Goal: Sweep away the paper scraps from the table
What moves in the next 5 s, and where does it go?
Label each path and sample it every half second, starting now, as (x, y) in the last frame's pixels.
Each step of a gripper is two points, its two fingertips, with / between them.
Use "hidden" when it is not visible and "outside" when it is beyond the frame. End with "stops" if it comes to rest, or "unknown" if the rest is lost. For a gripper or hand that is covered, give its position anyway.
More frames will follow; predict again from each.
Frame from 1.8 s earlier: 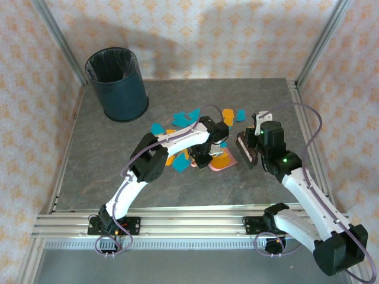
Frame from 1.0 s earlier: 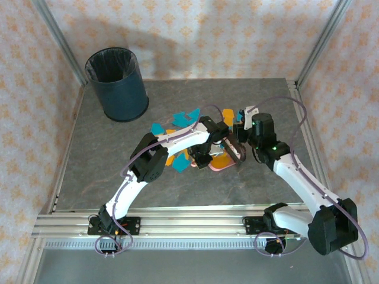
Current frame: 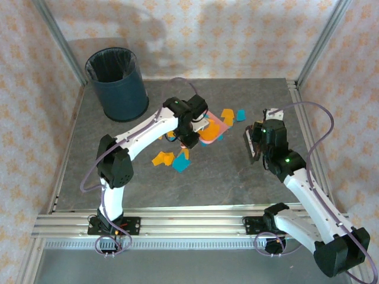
pink dustpan: (207, 129) (190, 103) (172, 79) (154, 64) (140, 53) (135, 43) (132, 39) (128, 35) (125, 31) (132, 43) (143, 64)
brown hand brush: (253, 142) (250, 143) (248, 144) (248, 146) (248, 148) (248, 149) (248, 149) (248, 149) (248, 149) (246, 149) (238, 141)
orange paper scrap pile: (208, 130) (191, 104) (173, 79) (156, 64) (141, 53) (134, 46) hidden hidden hidden hidden hidden
robot's left gripper: (188, 142)/(191, 145) (176, 124)/(180, 127) (157, 99)/(161, 101) (145, 89)/(150, 89) (143, 78)/(146, 76) (144, 66)/(146, 63) (144, 57)/(144, 53) (144, 49)/(143, 45) (141, 45)/(141, 41) (144, 61)/(145, 57) (149, 88)/(152, 86)
robot's right gripper: (259, 123)/(265, 124) (256, 124)/(261, 125) (254, 124)/(260, 125) (254, 126)/(259, 127) (254, 127)/(259, 128) (254, 127)/(259, 128) (254, 127)/(260, 128) (255, 128)/(260, 128) (255, 128)/(260, 129) (254, 128)/(259, 129) (247, 123)/(252, 124)

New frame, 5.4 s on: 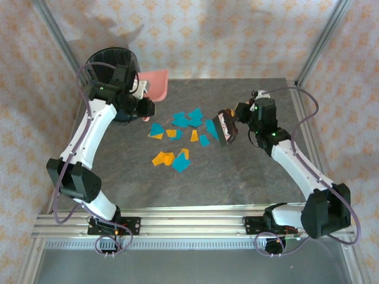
pink dustpan: (152, 88) (159, 115) (165, 121) (172, 125) (175, 127) (176, 128) (176, 128) (176, 128) (177, 129) (181, 132) (191, 147)
brown hand brush: (227, 125) (219, 114) (217, 117) (229, 125) (236, 124) (233, 109) (234, 102) (240, 109) (244, 119) (244, 126) (252, 129)
orange paper scrap: (228, 114) (228, 114) (228, 114) (228, 114) (228, 114) hidden (228, 114) (229, 115) (233, 124) (235, 133) (235, 134)
orange paper scrap: hidden (228, 121) (228, 121) hidden (228, 121) hidden (229, 122) (230, 124) (236, 133) (238, 142) (238, 144)
blue paper scrap: hidden (240, 115) (240, 115) (240, 115) (240, 115) (240, 115) (240, 116) (240, 117) hidden (253, 130) (252, 129)
blue paper scrap: (212, 126) (212, 126) (212, 126) (222, 133) (232, 140) (232, 140) (232, 140) (232, 140) (232, 142) (234, 149) (234, 151)
blue paper scrap: (217, 133) (217, 133) (217, 133) (227, 142) (237, 151) (237, 151) (237, 151) (237, 151) (237, 152) (238, 158) (239, 159)
robot's left gripper: (149, 112)/(153, 112) (148, 136)/(152, 137) (153, 143)/(157, 144) (158, 146)/(162, 148) (160, 148)/(164, 150) (161, 149)/(165, 150) (161, 149)/(165, 151) (160, 148)/(164, 150) (160, 149)/(164, 151) (163, 151)/(167, 153) (170, 159)/(173, 162)
robot's right gripper: (240, 106)/(244, 107) (235, 94)/(238, 96) (233, 97)/(237, 100) (243, 104)/(247, 106) (250, 108)/(255, 110) (249, 91)/(252, 94) (255, 92)/(257, 95) (261, 100)/(263, 104) (268, 110)/(270, 114) (269, 117)/(271, 121) (268, 106)/(272, 109)

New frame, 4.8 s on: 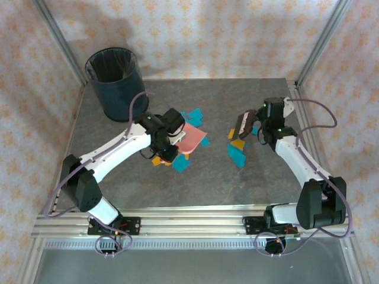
pink dustpan: (187, 140) (197, 157) (208, 168) (214, 171) (215, 168) (216, 166) (214, 164) (211, 162) stops
brown hand brush: (246, 124) (260, 137) (261, 146) (257, 149) (250, 151) (242, 155) (242, 156) (253, 149) (270, 137) (268, 130) (262, 125)
orange paper scrap: (238, 144) (238, 144) (238, 144) (238, 144) (235, 144) (233, 144) hidden (224, 145) stops
blue paper scrap: (234, 151) (234, 151) (234, 151) (234, 151) (230, 153) (224, 155) (219, 155) (216, 153) stops
blue paper scrap: (239, 159) (239, 159) (239, 159) (239, 159) (234, 160) (228, 163) (220, 164) (215, 163) stops
robot's left gripper: (167, 156)/(171, 158) (175, 167)/(177, 171) (187, 173)/(189, 177) (192, 175)/(194, 179) (194, 174)/(196, 177) (194, 173)/(196, 176) (194, 171)/(196, 174) (189, 170)/(191, 173) stops
robot's right gripper: (266, 109)/(269, 112) (271, 114)/(276, 116) (264, 127)/(270, 127) (258, 128)/(263, 128) (250, 130)/(255, 130) (244, 133)/(249, 132) (242, 136)/(246, 136) (259, 128)/(265, 129) (276, 121)/(282, 123) (270, 112)/(275, 113) (256, 105)/(261, 105)

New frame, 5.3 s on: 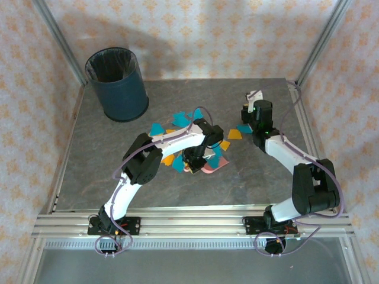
pink dustpan: (210, 160) (210, 160) (211, 159) (211, 159) (211, 159) (211, 159) (210, 156) (210, 153) (200, 129) (191, 106) (175, 85)
brown hand brush: (259, 121) (248, 131) (237, 140) (229, 148) (237, 146) (227, 147) (239, 146) (251, 144) (251, 146) (250, 149) (249, 150)
orange paper scrap: (235, 134) hidden hidden hidden hidden hidden hidden (211, 141) (200, 117) (190, 93) (172, 73)
orange paper scrap: (224, 145) (220, 146) (216, 147) (213, 149) (213, 149) (213, 149) (212, 146) (211, 143) (201, 119) (190, 95) (172, 74)
blue paper scrap: (214, 151) (214, 153) (214, 154) (213, 155) (213, 155) (213, 155) (213, 152) (212, 150) (203, 126) (193, 102) (177, 80)
blue paper scrap: (213, 162) (212, 162) (211, 162) (210, 163) (210, 163) (210, 163) (209, 160) (207, 157) (197, 134) (188, 111) (173, 91)
robot's left gripper: (189, 168)/(191, 171) (189, 167)/(191, 170) (190, 167)/(192, 170) (190, 168)/(192, 171) (190, 168)/(192, 171) (190, 168)/(192, 171) (190, 168)/(192, 171) (189, 162)/(191, 165) (183, 146)/(186, 148) (173, 125)/(177, 127) (160, 107)/(164, 109)
robot's right gripper: (247, 106)/(252, 105) (233, 113)/(237, 111) (228, 122)/(232, 120) (230, 128)/(234, 127) (241, 127)/(246, 127) (230, 127)/(234, 126) (235, 126)/(240, 126) (256, 125)/(261, 126) (257, 128)/(262, 129) (255, 130)/(261, 131) (253, 130)/(259, 131)

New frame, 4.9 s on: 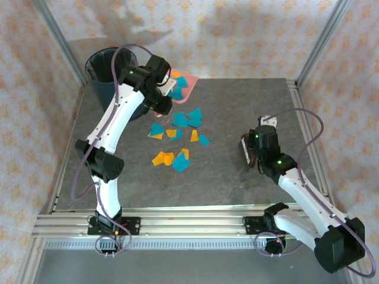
pink dustpan: (179, 88) (162, 77) (145, 64) (135, 52) (131, 45) (131, 46) (128, 46) (124, 39) (121, 38) (120, 39) (119, 41)
brown hand brush: (250, 150) (245, 150) (244, 150) stops
orange paper scrap: (176, 75) (157, 65) (138, 53) hidden hidden hidden hidden hidden (117, 44) hidden hidden
orange paper scrap: (176, 76) (157, 65) (138, 53) hidden hidden hidden hidden hidden (117, 45) hidden hidden
blue paper scrap: (180, 82) (163, 70) (146, 57) (134, 47) (126, 42) (124, 45) (121, 46) (118, 41) hidden hidden hidden
blue paper scrap: (176, 93) (161, 82) (146, 68) (137, 58) (132, 51) (130, 52) (127, 51) (124, 45) (123, 44) hidden hidden
robot's left gripper: (162, 109)/(166, 111) (150, 100)/(154, 100) (140, 92)/(145, 91) (136, 81)/(140, 80) (136, 71)/(140, 69) (140, 71)/(143, 68) (140, 67)/(142, 64) (140, 57)/(141, 53) (140, 55)/(140, 51) (140, 53)/(139, 49) (138, 50)/(135, 46)

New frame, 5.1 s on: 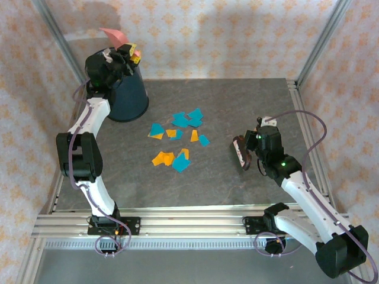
pink dustpan: (118, 41) (121, 45) (124, 48) (130, 57) (141, 84) (144, 103) (143, 113) (143, 114) (145, 115) (154, 117) (162, 120)
brown hand brush: (243, 152) (241, 152) (240, 152) (238, 151) (224, 141) (202, 125) (187, 114) (187, 118) (197, 120) (207, 125) (218, 130)
blue paper scrap: (195, 114) (195, 114) (195, 114) (195, 114) (195, 114) (195, 114) (195, 114) (195, 115) (204, 117) (216, 121) (228, 126)
blue paper scrap: (195, 123) (195, 123) (195, 123) (195, 123) (195, 123) (195, 123) (195, 123) (195, 123) (205, 124) (219, 128) (233, 133)
blue paper scrap: (180, 120) (180, 120) (180, 120) (180, 120) (180, 120) (180, 120) (180, 120) (179, 121) (189, 122) (205, 128) (221, 133)
orange paper scrap: (171, 133) (171, 133) (171, 133) (171, 133) (171, 133) (171, 133) (171, 133) (171, 133) (180, 135) (189, 138) (197, 141)
blue paper scrap: (176, 135) (176, 135) (176, 135) (176, 135) (176, 135) (176, 135) (176, 135) (176, 135) (185, 137) (195, 140) (205, 143)
orange paper scrap: (194, 136) (194, 136) (194, 136) (194, 136) (194, 136) (194, 136) (194, 136) (194, 136) (194, 137) (205, 141) (216, 145)
blue paper scrap: (204, 140) (204, 140) (204, 140) (204, 140) (204, 140) hidden (204, 140) (204, 140) (204, 140) (215, 143) (226, 147)
robot's left gripper: (137, 50)/(135, 46) (136, 47)/(133, 44) (137, 55)/(136, 51) (141, 82)/(144, 80) (138, 112)/(142, 111) (138, 131)/(143, 131) (137, 137)/(141, 138) (137, 138)/(141, 138) (138, 139)/(143, 139) (142, 140)/(146, 141) (151, 144)/(155, 145)
robot's right gripper: (250, 132)/(255, 133) (250, 133)/(255, 133) (249, 133)/(254, 134) (248, 132)/(253, 133) (240, 125)/(244, 127) (218, 100)/(221, 102) (205, 95)/(208, 98) (204, 99)/(207, 102) (213, 101)/(216, 103) (228, 105)/(232, 107) (238, 110)/(243, 112)

